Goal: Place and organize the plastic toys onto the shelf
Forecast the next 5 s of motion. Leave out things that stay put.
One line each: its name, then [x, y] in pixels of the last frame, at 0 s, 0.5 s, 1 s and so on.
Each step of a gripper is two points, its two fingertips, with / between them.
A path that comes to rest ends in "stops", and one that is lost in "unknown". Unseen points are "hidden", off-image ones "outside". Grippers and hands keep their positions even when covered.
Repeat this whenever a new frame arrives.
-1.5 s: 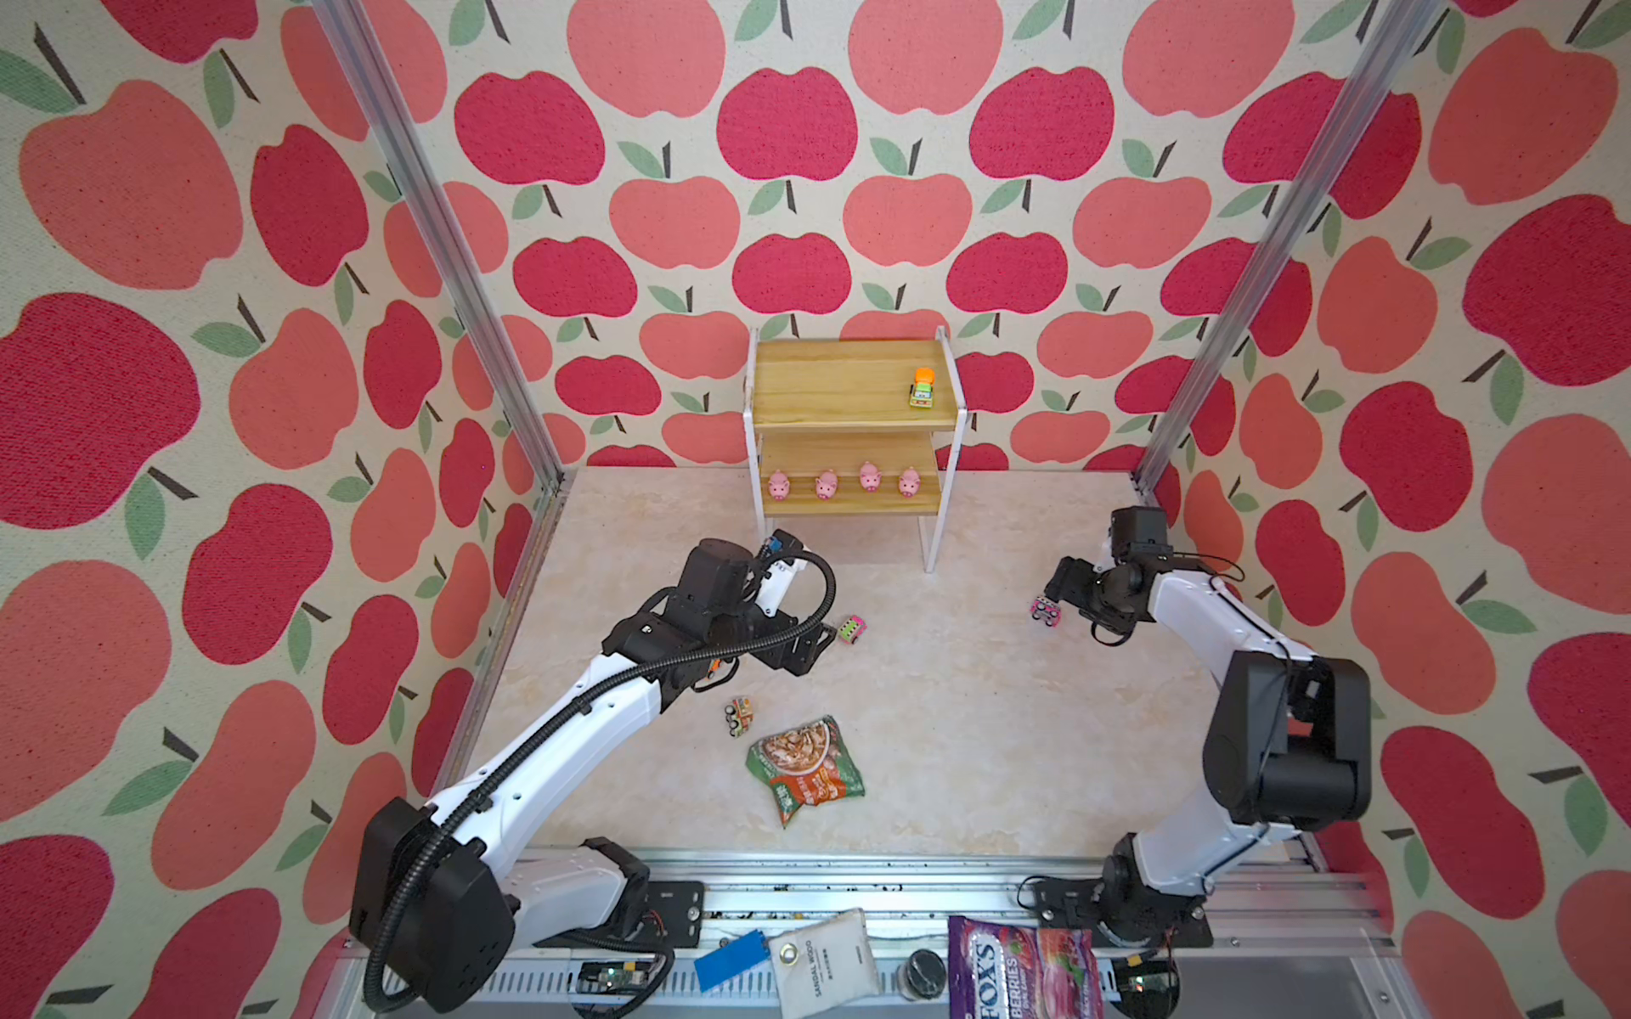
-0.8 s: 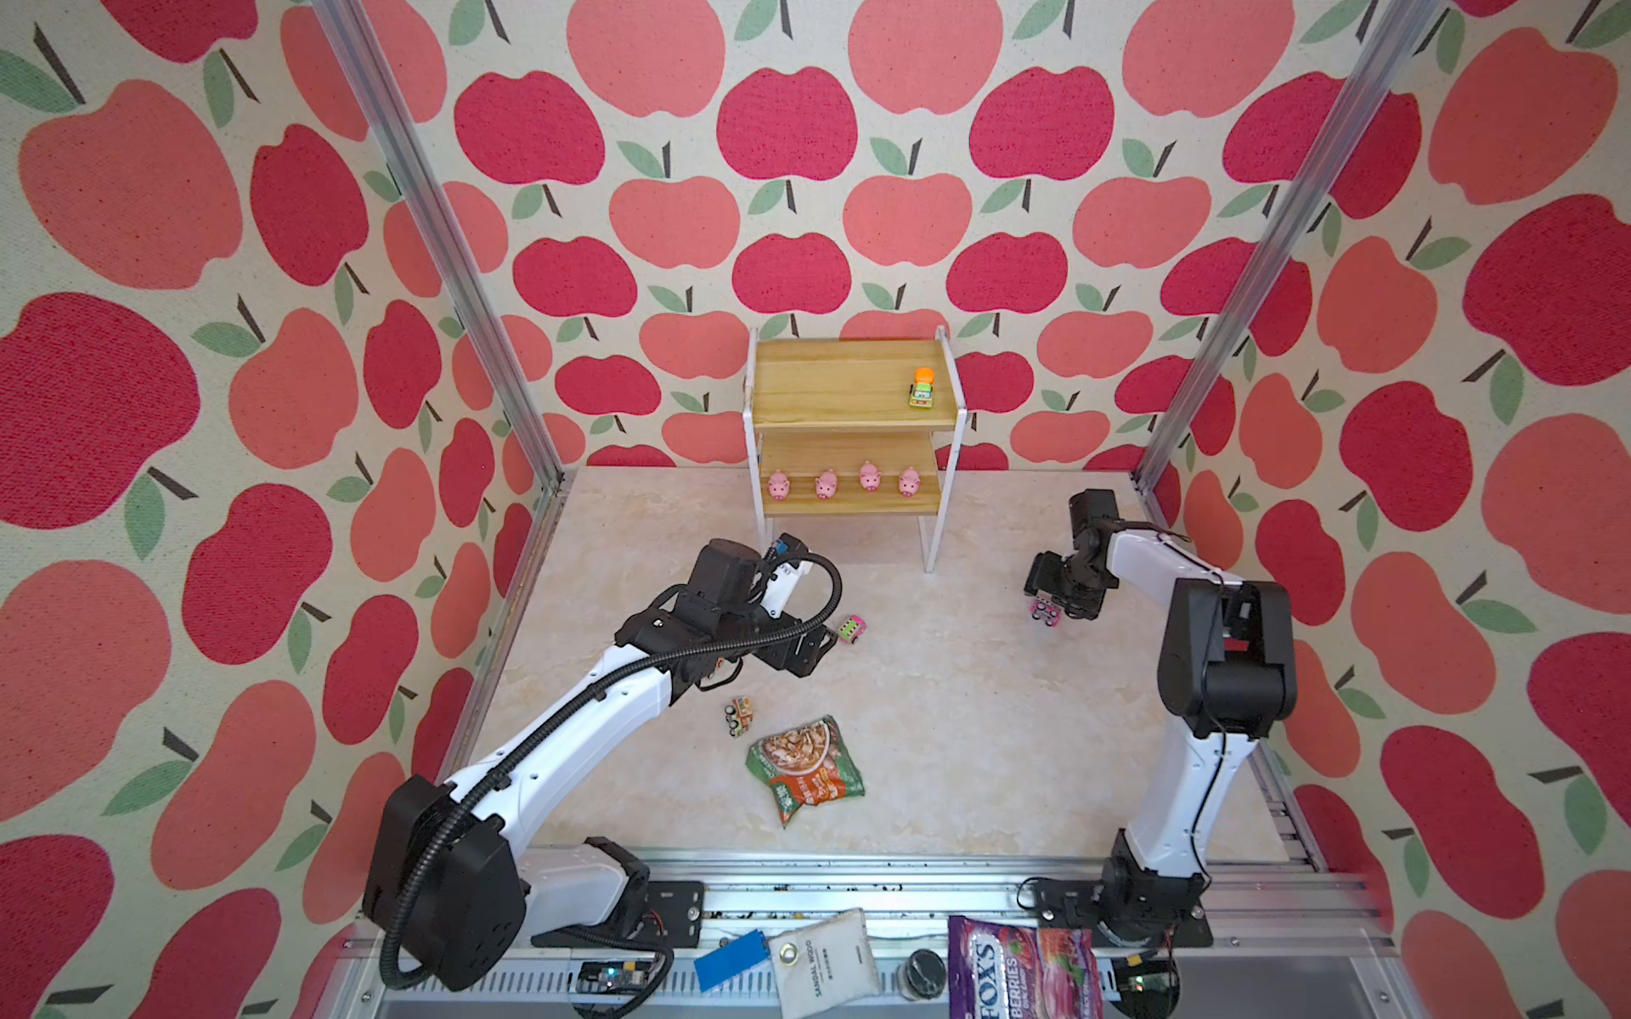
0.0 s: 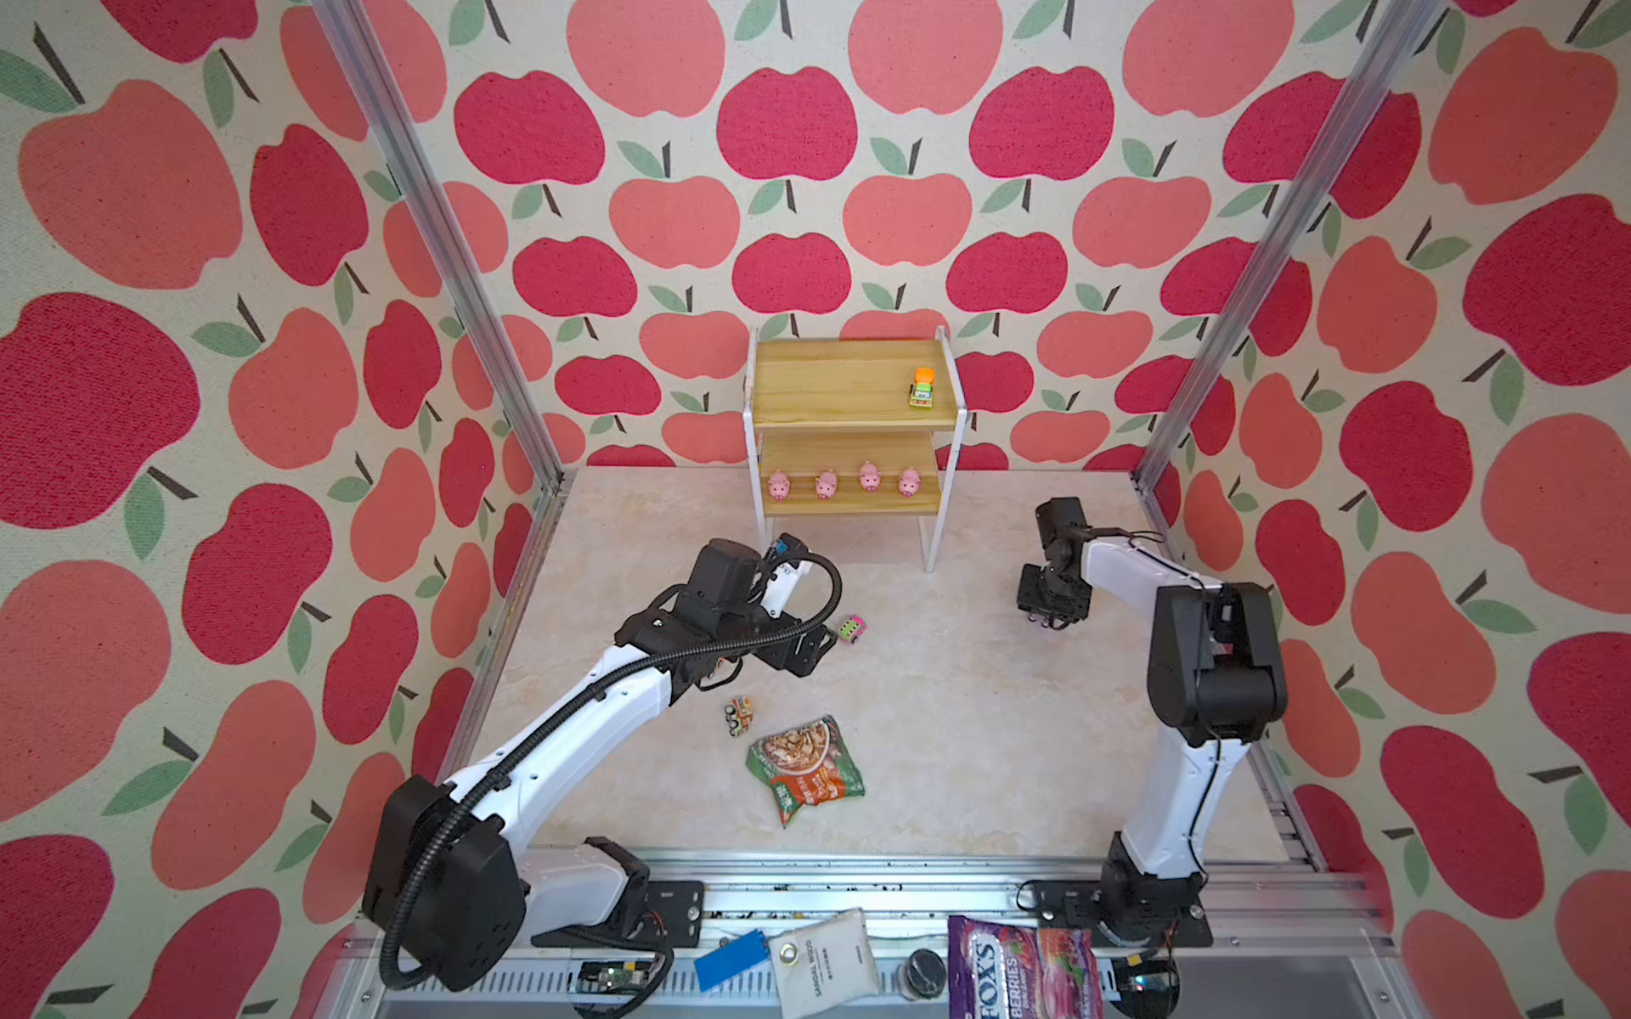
pink toy truck with blue top: [1047, 614] hidden hidden hidden [930, 693] [930, 693] [930, 693] [930, 693] [929, 689] [928, 685] hidden
robot's left gripper: [783, 608]/[835, 639] [773, 604]/[828, 634] [759, 594]/[817, 624] [755, 591]/[813, 622] [757, 594]/[815, 624] [772, 602]/[825, 634] [766, 599]/[819, 628] stops
robot's right gripper: [1027, 606]/[1053, 613] [975, 644]/[1004, 644] [940, 675]/[968, 673] [910, 657]/[967, 651] [930, 661]/[977, 627] [934, 695]/[959, 649] [920, 702]/[938, 656] [921, 707]/[935, 664] [918, 699]/[927, 673] [919, 682]/[926, 668] [924, 654]/[940, 647]

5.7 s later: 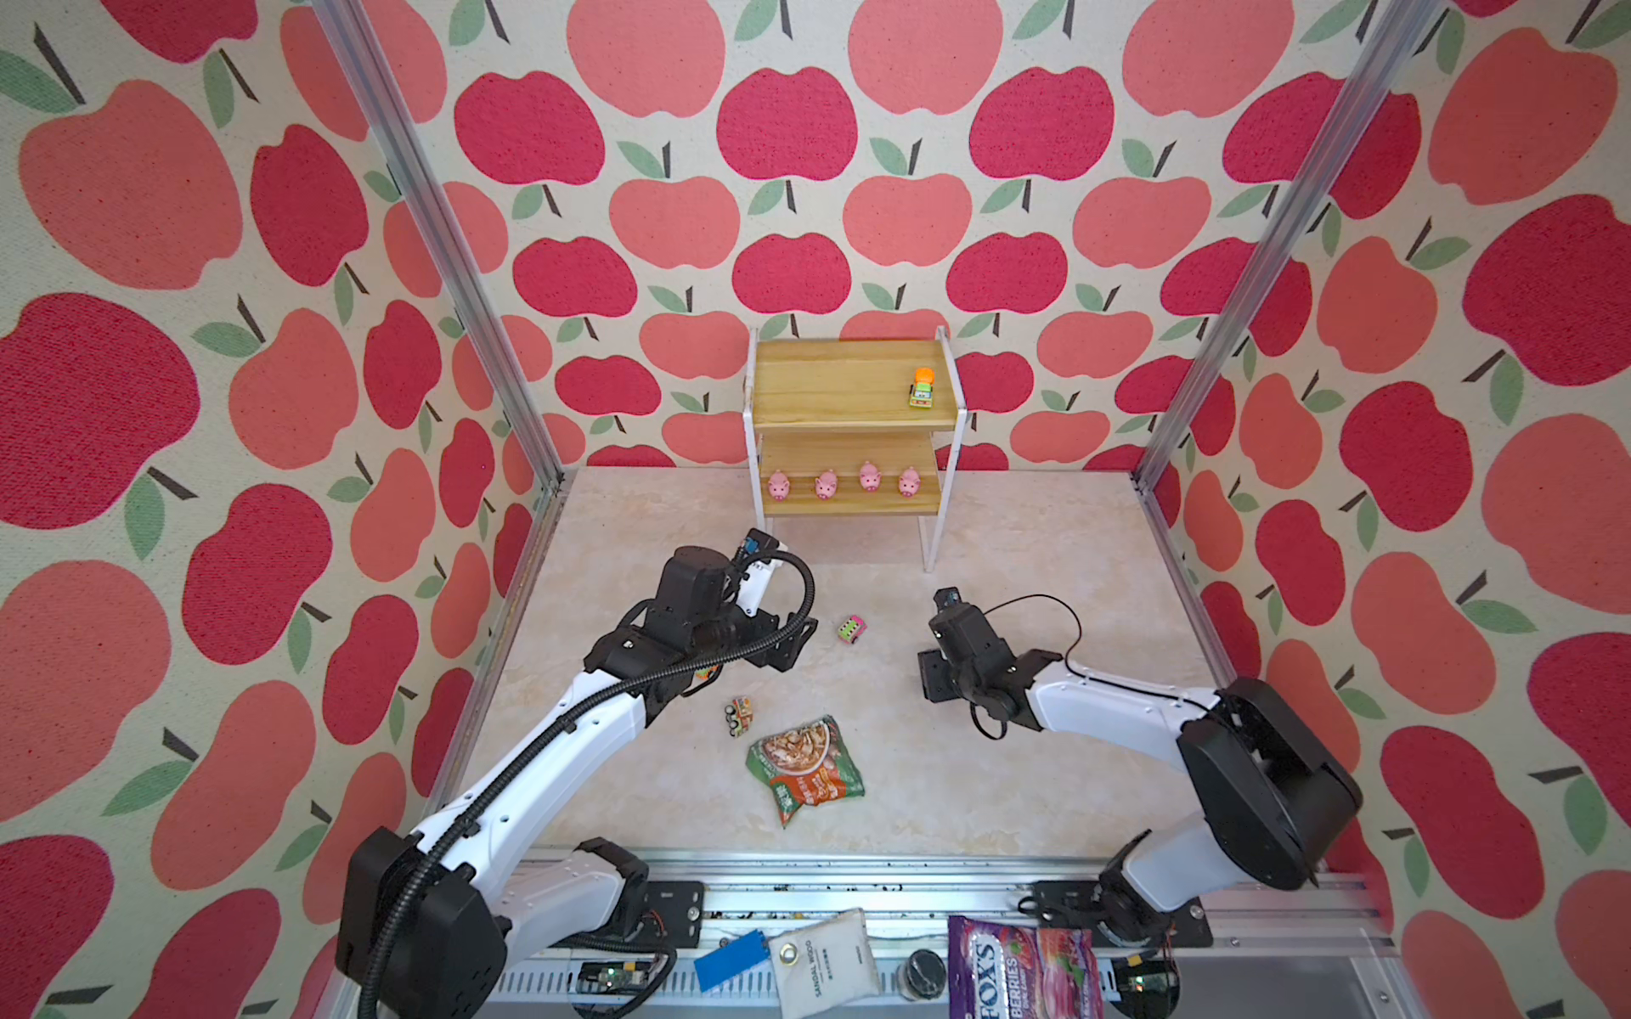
pink toy truck with blue top: hidden [932, 662] [931, 661] [930, 660] [925, 613] [919, 503] [897, 419] [882, 388] [889, 386] [887, 390] hidden
robot's right gripper: [921, 667]/[955, 660] [927, 681]/[959, 674] [921, 673]/[945, 667] [927, 669]/[940, 666] [925, 640]/[938, 636] [923, 526]/[938, 522] [889, 426]/[905, 424] [874, 388]/[890, 386] [888, 391]/[903, 389] [881, 394]/[902, 393] [867, 382]/[902, 380]

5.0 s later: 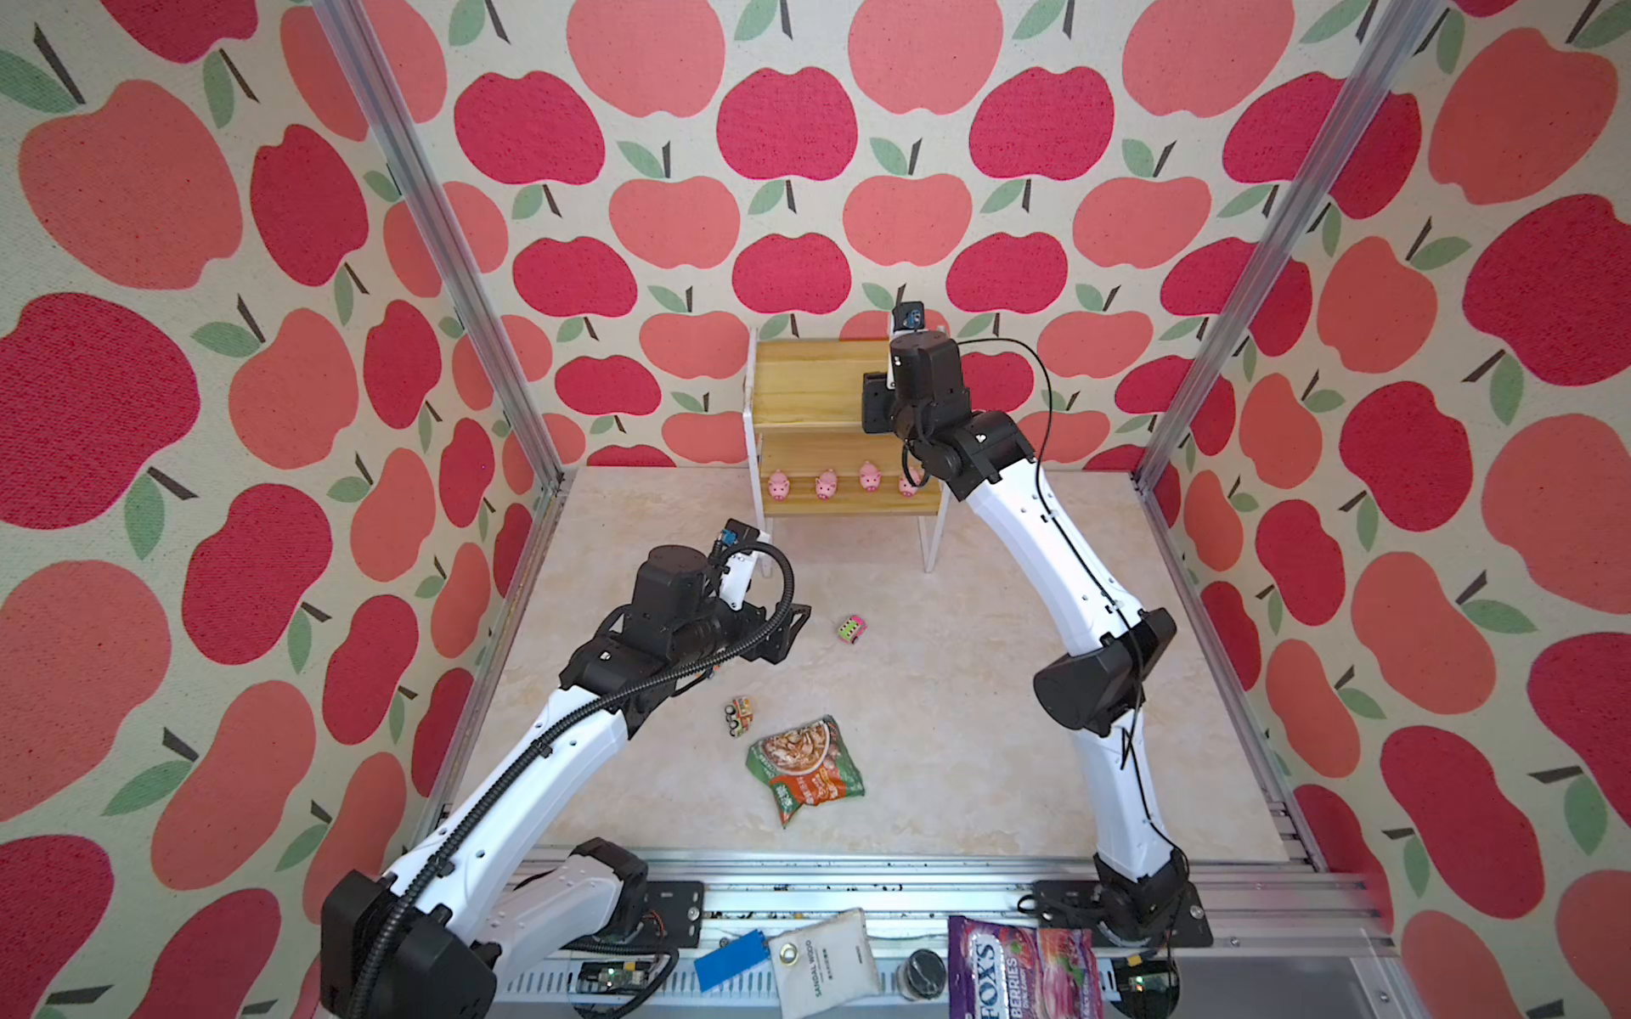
pink and green toy car: [851, 627] [851, 627] [851, 627] hidden hidden hidden hidden hidden hidden hidden [917, 678]
robot's left gripper: [751, 584]/[808, 611] [725, 575]/[784, 592] [672, 579]/[733, 573] [690, 603]/[751, 595] [696, 627]/[759, 626] [687, 631]/[752, 629] [685, 630]/[749, 627] [718, 651]/[781, 660] stops
robot's right gripper: [867, 382]/[902, 380] [873, 387]/[934, 371] [864, 631]/[905, 597] [857, 665]/[891, 635] [833, 643]/[863, 609] [843, 642]/[865, 617] [856, 641]/[873, 623] [942, 687]/[967, 677] [947, 690]/[975, 690] [886, 678]/[931, 679] [915, 672]/[945, 642]

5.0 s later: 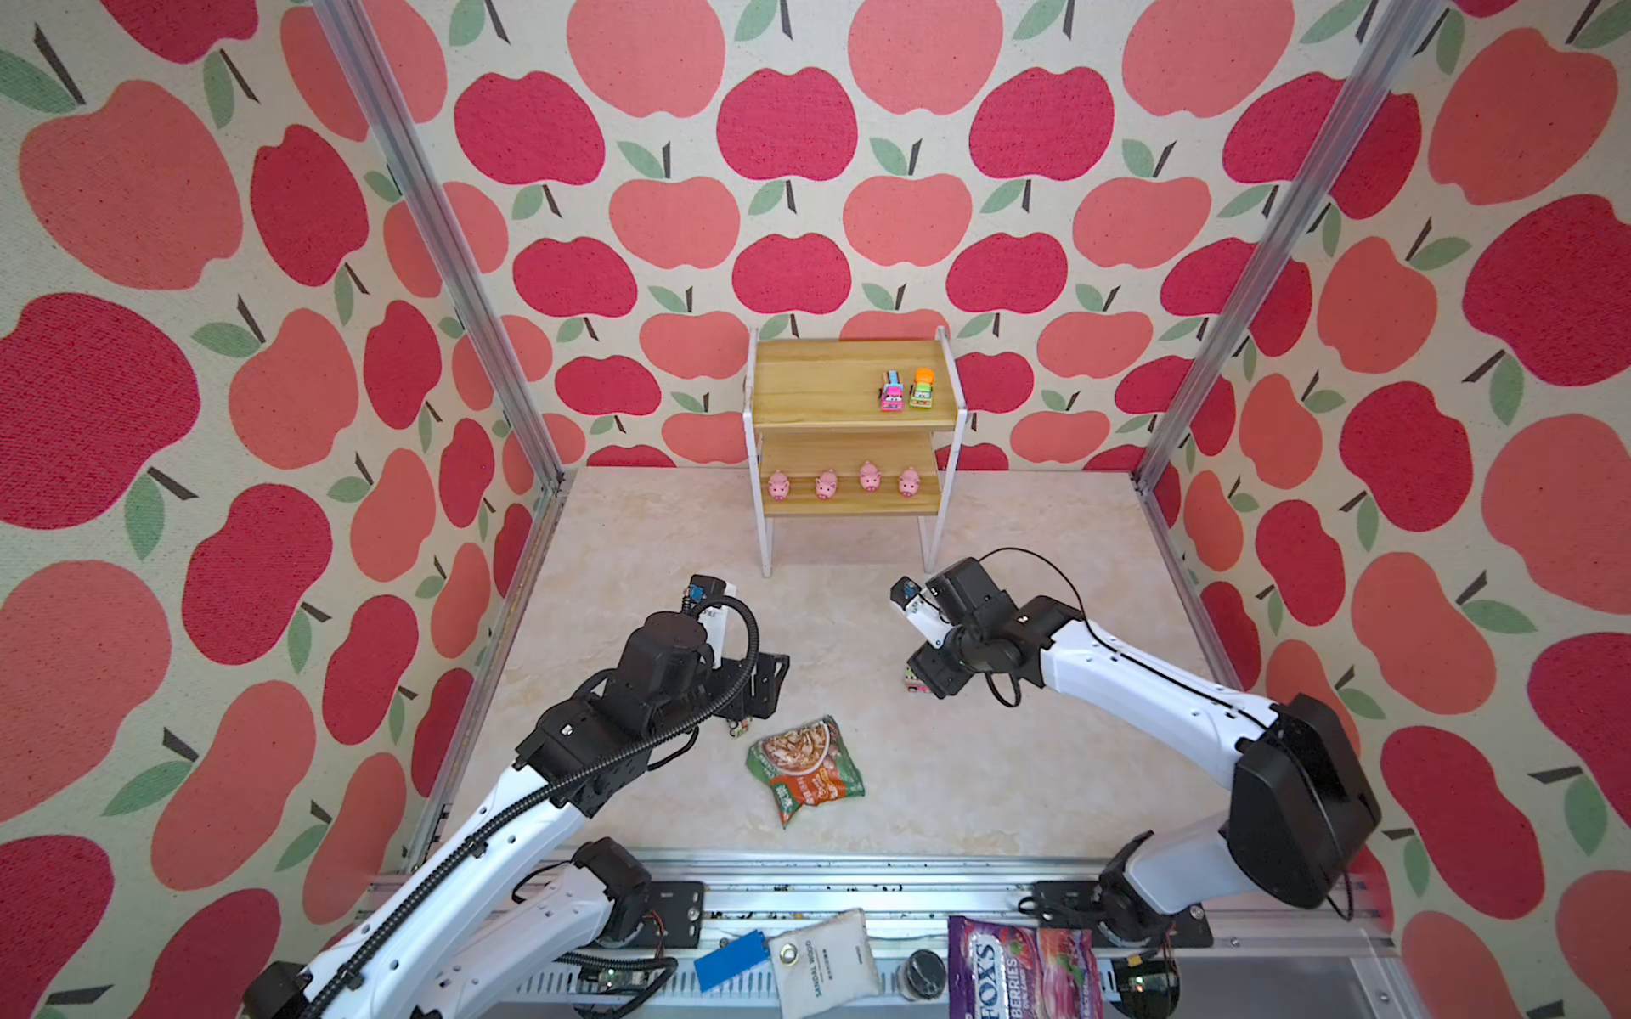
robot's left gripper: [721, 649]/[787, 661] [726, 639]/[792, 650] [731, 636]/[798, 645] [731, 634]/[798, 645] [725, 637]/[792, 648] [723, 642]/[790, 653] [732, 640]/[797, 654] [754, 593]/[820, 618] [755, 612]/[818, 638] stops
robot's right gripper: [915, 672]/[945, 642] [924, 696]/[936, 662] [913, 698]/[922, 667] [915, 678]/[921, 663] [907, 649]/[919, 639] [923, 676]/[940, 677] [919, 674]/[948, 676] [920, 686]/[952, 683] [913, 685]/[940, 681] [919, 686]/[934, 684] [922, 649]/[931, 646]

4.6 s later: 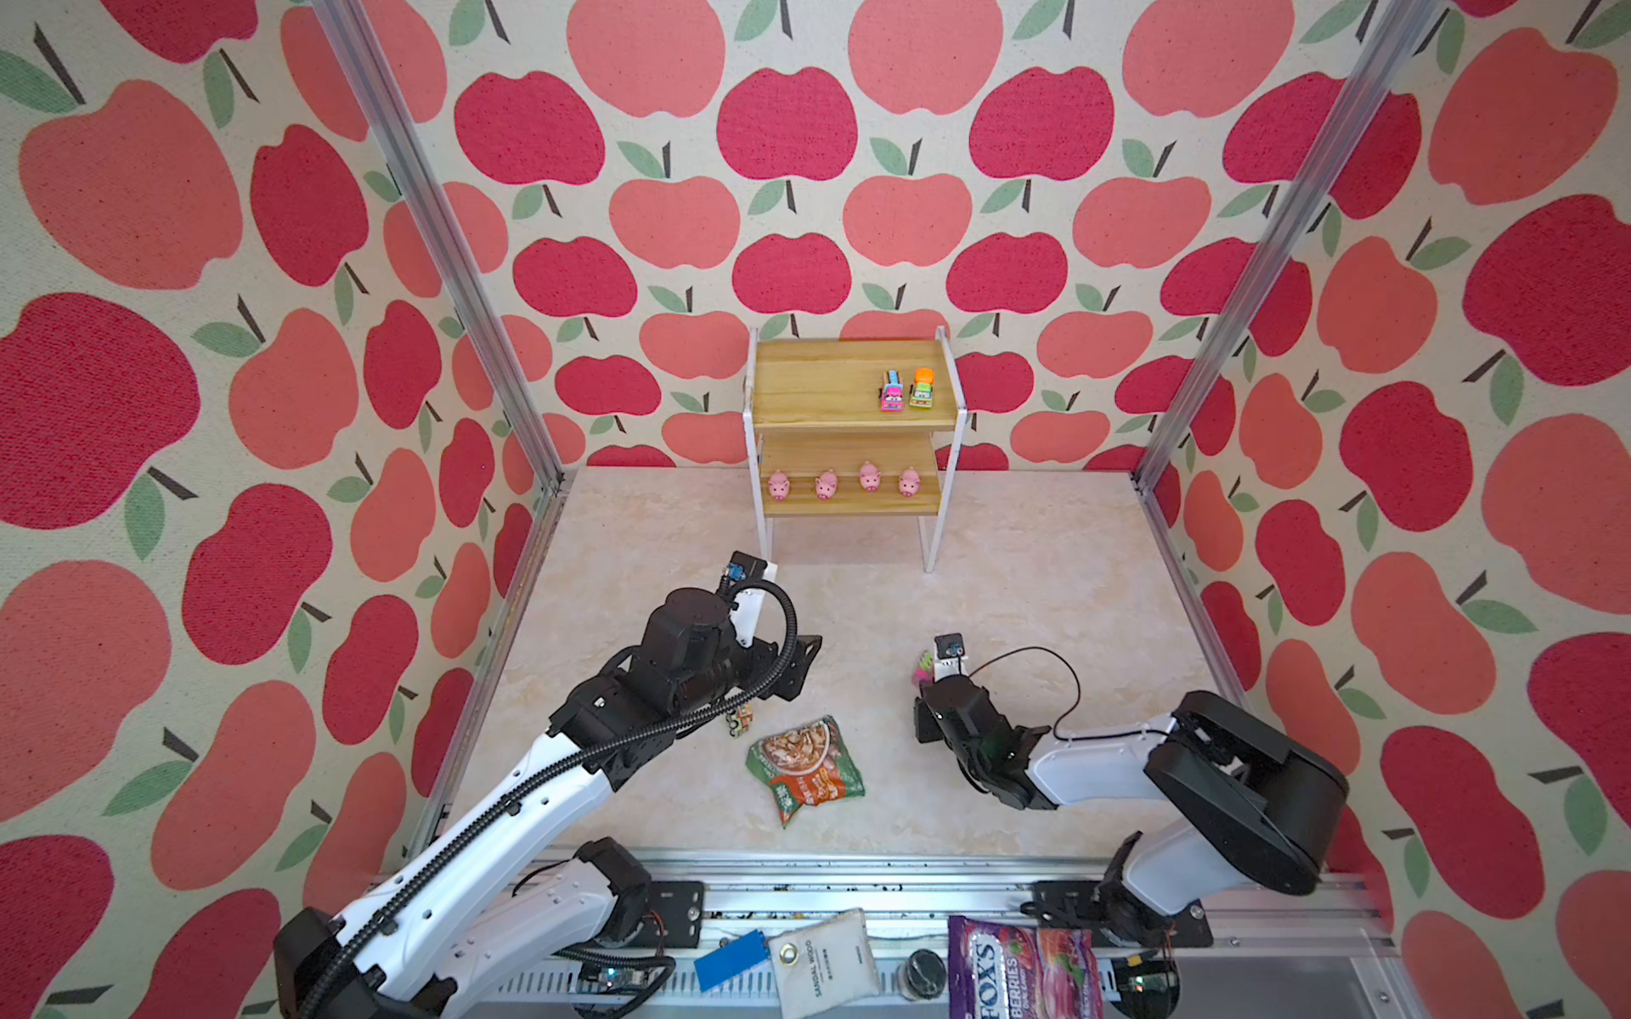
pink and green toy car: [925, 670] [935, 652] [974, 601] [974, 601] hidden hidden [951, 673] [946, 677] [938, 684] stops
robot's left gripper: [757, 615]/[820, 641] [755, 616]/[817, 641] [756, 611]/[818, 636] [750, 615]/[813, 639] [740, 611]/[803, 631] [738, 614]/[800, 632] [736, 613]/[797, 631] [738, 613]/[798, 632] [734, 611]/[794, 630] [740, 617]/[799, 640] [837, 650]/[875, 701]
robot's right gripper: [921, 685]/[933, 683] [922, 646]/[932, 644] [978, 636]/[1017, 639] [951, 611]/[995, 618] [957, 606]/[995, 612] [964, 598]/[989, 601] [953, 632]/[978, 634] [937, 724]/[961, 722] [919, 682]/[951, 675] [942, 680]/[978, 671] [968, 680]/[1002, 679]

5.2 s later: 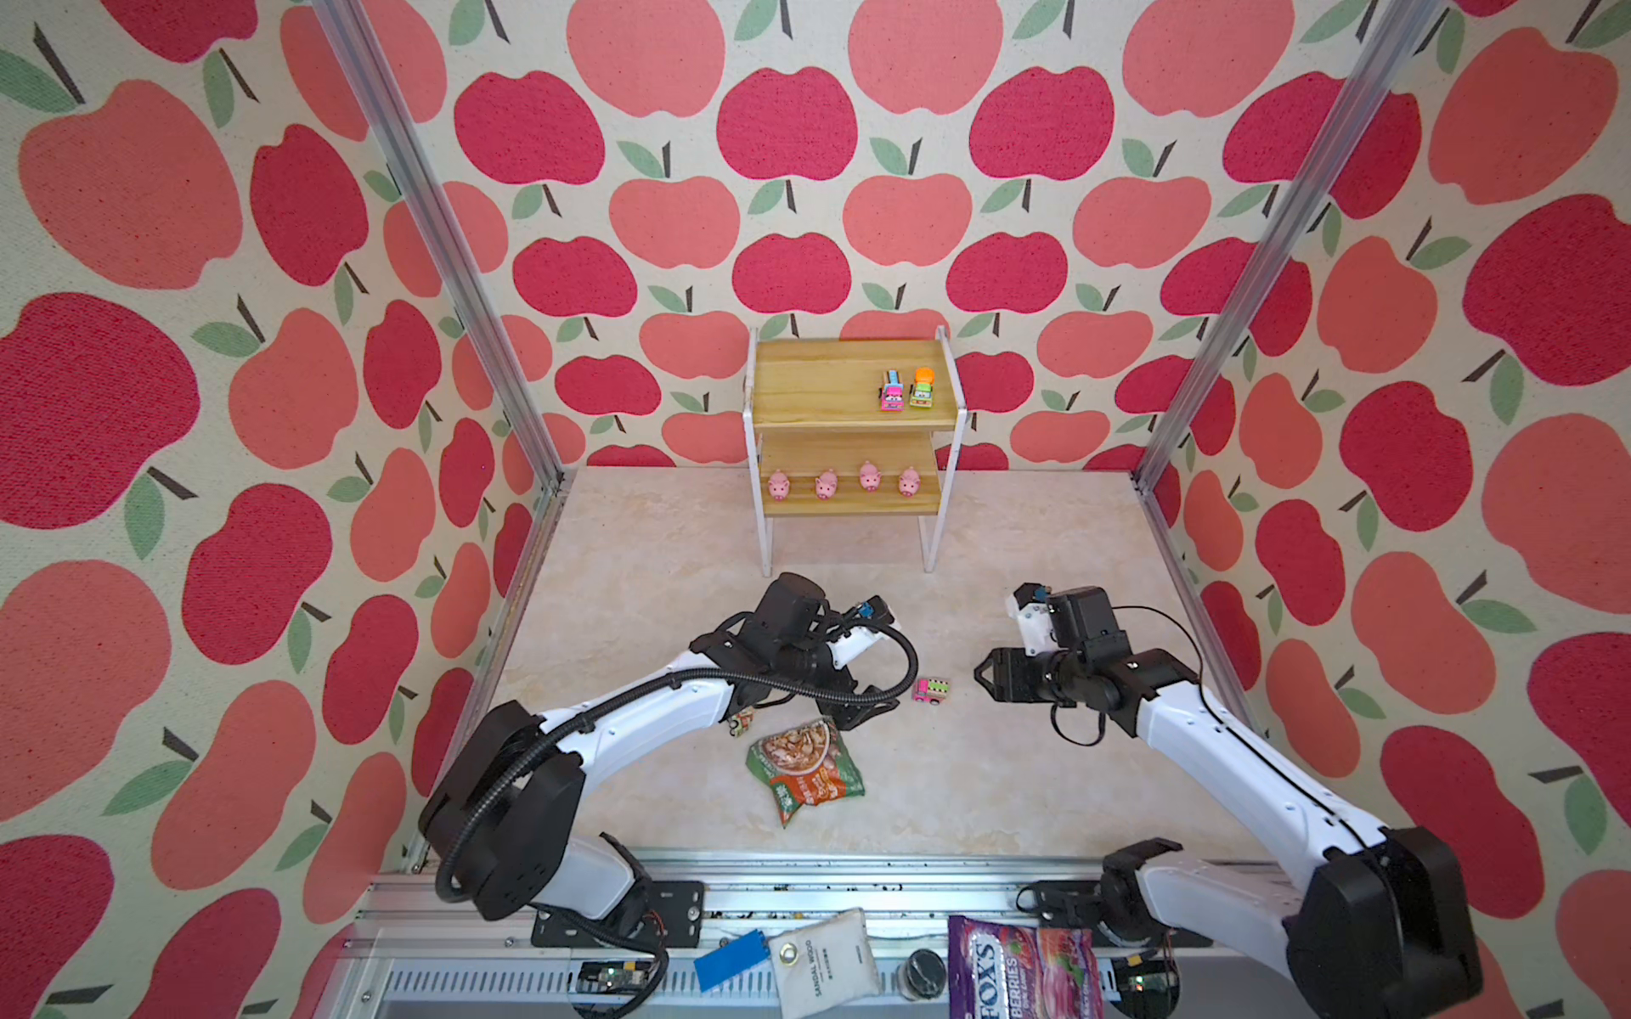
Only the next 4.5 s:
pink and green toy car: [933, 688] [933, 688] [933, 688] [933, 687] [933, 685] [931, 675] [907, 645] hidden [894, 649] [891, 654]
robot's left gripper: [869, 647]/[895, 704] [908, 655]/[916, 692] [915, 653]/[921, 694] [920, 670]/[923, 707] [927, 674]/[929, 702] [924, 671]/[928, 687] [891, 639]/[904, 653] [887, 641]/[909, 652] [859, 627]/[901, 657] [866, 646]/[900, 675]

